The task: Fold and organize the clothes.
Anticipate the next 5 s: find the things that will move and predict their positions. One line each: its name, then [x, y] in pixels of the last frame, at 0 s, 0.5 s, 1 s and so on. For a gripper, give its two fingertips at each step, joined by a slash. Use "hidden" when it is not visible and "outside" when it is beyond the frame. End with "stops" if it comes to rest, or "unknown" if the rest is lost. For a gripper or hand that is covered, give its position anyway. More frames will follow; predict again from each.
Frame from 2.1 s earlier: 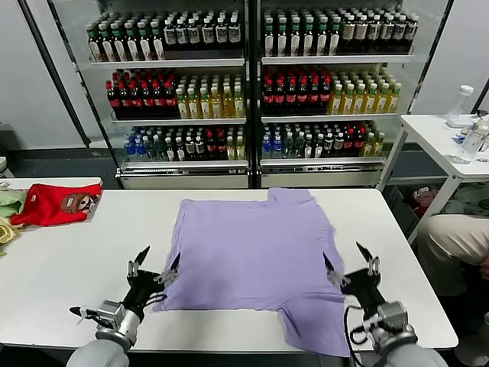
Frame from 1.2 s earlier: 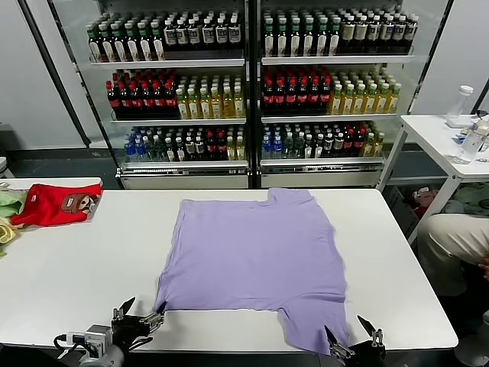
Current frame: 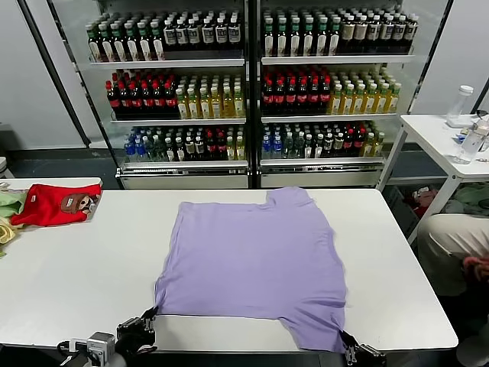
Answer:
purple T-shirt: [257, 265] [253, 272] [253, 264] [252, 257] [251, 251] [251, 251] [251, 251] [251, 251] [251, 251] [251, 254] [248, 266]
robot's left gripper: [154, 310]/[156, 310] [143, 326]/[146, 326] [146, 303]/[148, 304] [160, 271]/[161, 271] [164, 257]/[165, 257] [162, 258]/[167, 258] [145, 264]/[166, 265] [145, 276]/[173, 277] [158, 280]/[170, 280] [162, 281]/[164, 281] [153, 296]/[154, 296]
robot's right gripper: [343, 329]/[340, 330] [348, 329]/[345, 330] [346, 295]/[343, 295] [339, 266]/[336, 266] [327, 256]/[325, 257] [323, 254]/[315, 255] [343, 262]/[317, 265] [344, 277]/[319, 279] [334, 285]/[327, 285] [336, 287]/[334, 287] [341, 307]/[338, 307]

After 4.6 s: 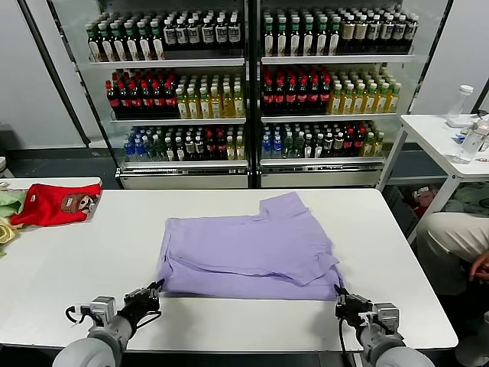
purple T-shirt: [251, 255] [248, 268] [245, 278] [244, 280] [244, 280] [244, 280] [244, 280] [243, 278] [241, 279] [240, 284] [240, 290]
robot's left gripper: [160, 282]/[162, 282] [151, 300]/[152, 301] [132, 292]/[145, 294] [126, 258]/[155, 262] [139, 238]/[165, 241] [146, 232]/[169, 236] [151, 232]/[168, 236] [162, 234]/[166, 235] [157, 231]/[158, 232] [155, 248]/[156, 248] [155, 261]/[156, 261]
robot's right gripper: [338, 289]/[336, 289] [340, 311]/[338, 311] [348, 298]/[333, 300] [340, 238]/[311, 241] [322, 205]/[297, 206] [309, 207]/[285, 208] [301, 210]/[284, 210] [295, 210]/[292, 210] [307, 209]/[305, 209] [311, 233]/[308, 233] [314, 247]/[312, 247]

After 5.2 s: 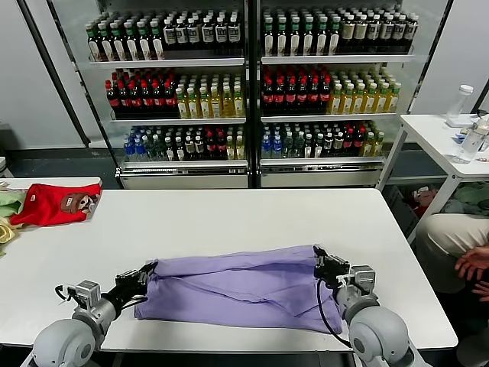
purple T-shirt: [240, 291] [240, 291] [240, 291] [240, 291] [235, 291] [212, 289] [189, 287] [151, 284] [182, 285] [186, 286] [186, 287]
robot's left gripper: [156, 264]/[157, 264] [153, 265]/[154, 265] [145, 271]/[153, 273] [130, 274]/[156, 276] [138, 286]/[158, 284] [155, 288]/[159, 287] [110, 271]/[112, 271] [69, 253]/[72, 253] [164, 257]/[166, 257] [196, 252]/[198, 252] [207, 244]/[222, 246]
robot's right gripper: [316, 249]/[314, 249] [318, 255]/[316, 255] [323, 265]/[314, 266] [333, 267]/[305, 271] [334, 267]/[302, 272] [334, 267]/[303, 272] [333, 264]/[302, 269] [334, 260]/[302, 266] stops

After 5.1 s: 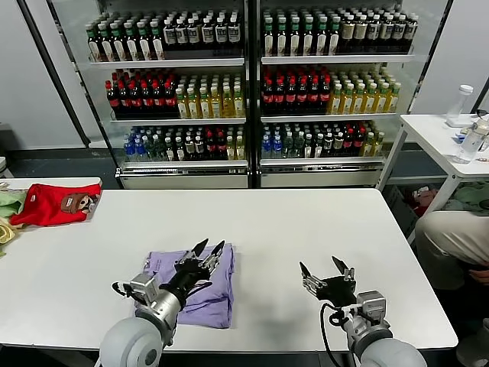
purple T-shirt: [186, 287] [186, 287] [186, 287] [187, 287] [185, 287] [161, 285] [86, 273] [117, 272] [174, 282] [201, 286] [201, 286]
robot's left gripper: [205, 243]/[222, 244] [145, 264]/[175, 265] [129, 279]/[157, 276] [136, 281]/[154, 278] [150, 284]/[152, 283] [128, 272]/[130, 272] [41, 243]/[44, 243] [141, 249]/[143, 250] [199, 235]/[211, 237] [159, 219]/[191, 225] [142, 228]/[176, 235]
robot's right gripper: [332, 259]/[300, 265] [331, 256]/[299, 262] [332, 257]/[300, 263] [332, 256]/[300, 263] [333, 256]/[301, 262] [333, 254]/[301, 261] [331, 253]/[299, 260] [334, 257]/[301, 264] [336, 255]/[303, 261] [316, 255]/[285, 261] [266, 286]/[237, 289]

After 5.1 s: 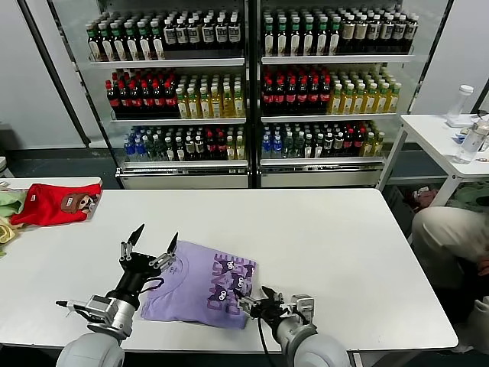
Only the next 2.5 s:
purple T-shirt: [201, 286] [201, 286] [204, 284] [247, 275] [257, 274] [257, 274]
robot's left gripper: [142, 228]/[176, 235] [142, 229]/[176, 237] [140, 231]/[174, 238] [142, 233]/[175, 240] [145, 235]/[178, 242] [152, 231]/[184, 238]
robot's right gripper: [261, 290]/[233, 293] [245, 295]/[227, 296] [241, 288]/[238, 289] [284, 263]/[281, 263] [308, 254]/[294, 256] [355, 233]/[324, 236]

